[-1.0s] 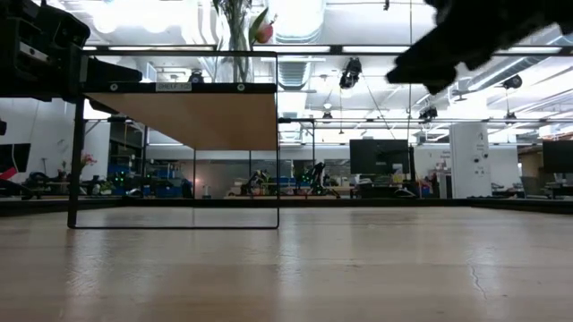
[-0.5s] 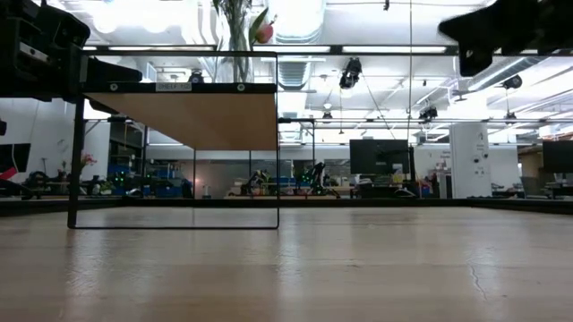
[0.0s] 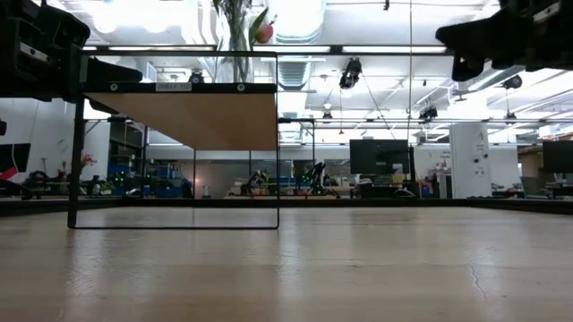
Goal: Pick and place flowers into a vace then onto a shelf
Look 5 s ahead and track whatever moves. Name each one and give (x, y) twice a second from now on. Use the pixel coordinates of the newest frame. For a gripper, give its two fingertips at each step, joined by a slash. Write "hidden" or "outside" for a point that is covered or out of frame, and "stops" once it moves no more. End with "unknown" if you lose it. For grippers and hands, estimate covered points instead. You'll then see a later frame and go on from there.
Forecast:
right gripper: (437, 34)/(455, 79) (446, 50)/(464, 93) (456, 66)/(474, 107) (456, 71)/(475, 111) (456, 76)/(476, 115) stops

